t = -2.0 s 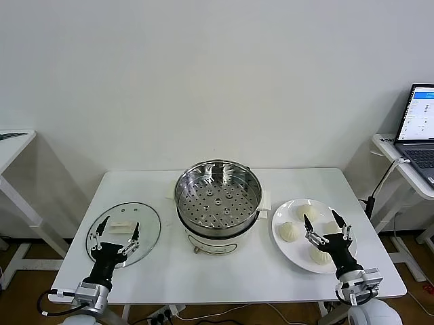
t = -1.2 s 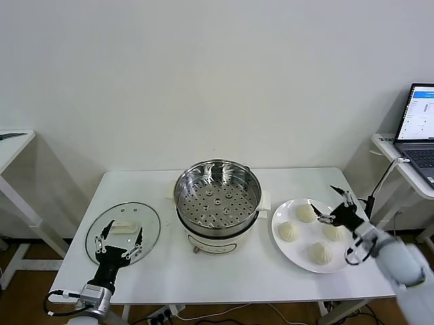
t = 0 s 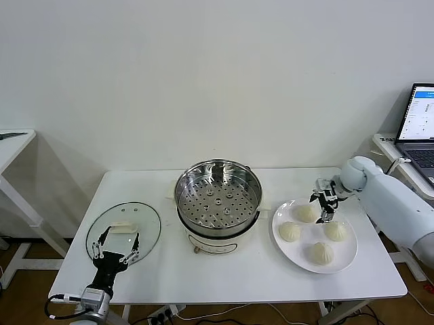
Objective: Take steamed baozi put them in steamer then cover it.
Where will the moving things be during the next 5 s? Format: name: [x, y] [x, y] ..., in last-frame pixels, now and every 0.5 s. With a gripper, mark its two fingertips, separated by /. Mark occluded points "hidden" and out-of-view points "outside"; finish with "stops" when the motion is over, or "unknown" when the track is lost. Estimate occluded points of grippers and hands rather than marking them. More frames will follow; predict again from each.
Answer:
white baozi: [307, 213] [307, 212] [308, 205] [309, 195] [279, 168] [242, 164] [222, 172] [219, 177] stops
robot's left gripper: [109, 228]/[138, 234] [109, 229]/[139, 235] [110, 230]/[139, 237] [109, 231]/[139, 237] [106, 232]/[136, 239] [100, 231]/[130, 238] [98, 231]/[128, 238] [98, 232]/[127, 239] [98, 233]/[127, 240] [99, 233]/[128, 240] [101, 233]/[130, 240]
robot's right gripper: [312, 204]/[318, 225] [310, 204]/[315, 223] [310, 204]/[316, 221] [304, 178]/[314, 195] [264, 155]/[283, 166] [225, 160]/[245, 164] [216, 173]/[235, 176] [215, 175]/[233, 179] [213, 174]/[236, 179] [238, 160]/[263, 170] [288, 182]/[303, 204]

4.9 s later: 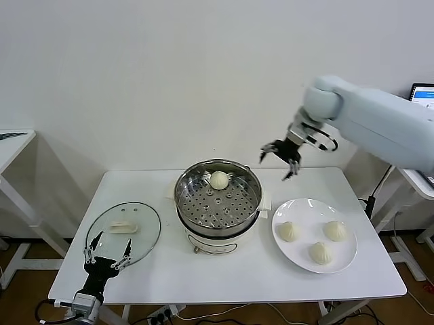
white baozi: [289, 232] [289, 232] [289, 232] [289, 232] [289, 232] [291, 230] [287, 220] [272, 199] [241, 188] [211, 189] [199, 197]
robot's right gripper: [278, 173]/[297, 193] [296, 204]/[306, 227] [297, 219]/[305, 242] [293, 222]/[299, 244] [292, 224]/[297, 243] [294, 222]/[299, 241] [299, 205]/[304, 225] [278, 183]/[284, 205] [237, 178]/[242, 199] [211, 181]/[215, 200] [203, 188]/[207, 206]

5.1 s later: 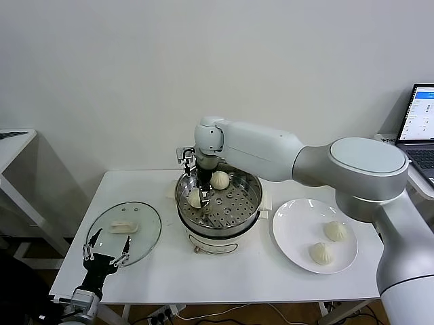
white baozi: [321, 253] [321, 253] [321, 253] [321, 253] [321, 253] [321, 253] [321, 252] [320, 240] [308, 199] [275, 170] [241, 178]
robot's right gripper: [203, 188]/[206, 207] [223, 175]/[228, 196] [292, 187]/[301, 210] [321, 226]/[333, 250] [322, 238]/[334, 262] [320, 241]/[331, 264] [321, 246]/[329, 263] [322, 234]/[330, 251] [308, 185]/[318, 200] [266, 160]/[282, 171] [230, 179]/[248, 183]

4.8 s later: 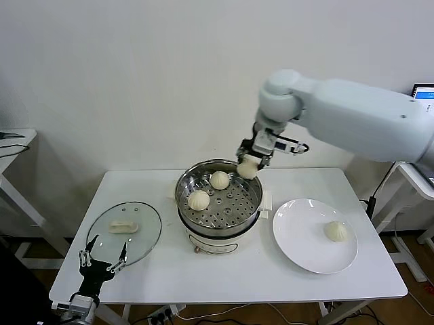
white baozi: [248, 169] [232, 193] [221, 212] [219, 216] stops
robot's right gripper: [240, 167]/[258, 173] [222, 197]/[240, 198] [217, 212]/[235, 212] [212, 214]/[236, 214] [237, 179]/[263, 186] [300, 185]/[318, 205] [334, 212]/[347, 234] [341, 218]/[353, 240] [336, 220]/[347, 242] [334, 223]/[343, 241] [336, 220]/[345, 238]

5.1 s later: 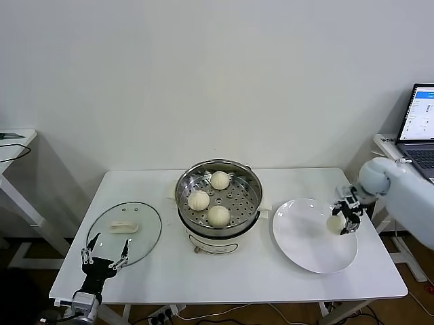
white baozi: [336, 224] [317, 196] [279, 184] [248, 186] [240, 198] stops
robot's left gripper: [98, 234]/[127, 241] [98, 231]/[127, 239] [96, 229]/[125, 236] [95, 229]/[124, 236] [92, 229]/[122, 236] [94, 229]/[123, 236] [97, 227]/[127, 234] [100, 218]/[130, 225] [104, 213]/[134, 221] [103, 217]/[128, 229] [114, 222]/[125, 237]
robot's right gripper: [337, 216]/[345, 234] [318, 185]/[324, 205] [277, 174]/[283, 193] [247, 176]/[253, 194] [242, 191]/[249, 208] [240, 186]/[246, 207] [256, 167]/[259, 190] [284, 140]/[272, 162] [327, 159]/[301, 166] [347, 202]/[320, 197] [352, 215]/[325, 208]

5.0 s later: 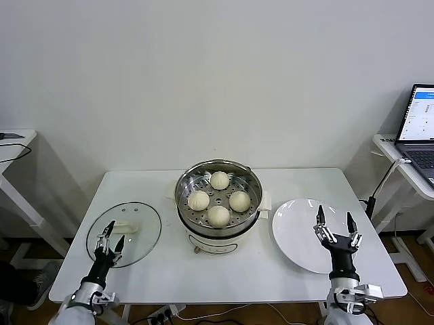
glass lid with white handle: [123, 234] [123, 234] [123, 234] [122, 232] [110, 221] [111, 198] [163, 193] [185, 191] [207, 190] [220, 190] [219, 192]
robot's left gripper: [114, 222]/[125, 237] [118, 213]/[124, 227] [121, 207]/[126, 220] [123, 212]/[124, 216] [111, 201]/[112, 203] [107, 173]/[109, 175] [158, 167]/[159, 169] [199, 165]/[199, 168] [218, 162]/[218, 165] [222, 165]/[222, 167] [221, 166]/[221, 169]
robot's right gripper: [352, 215]/[325, 208] [353, 221]/[326, 213] [352, 224]/[325, 216] [348, 225]/[321, 217] [347, 224]/[320, 217] [347, 225]/[320, 218] [350, 229]/[322, 222] [346, 231]/[319, 224] [347, 234]/[319, 227] stops

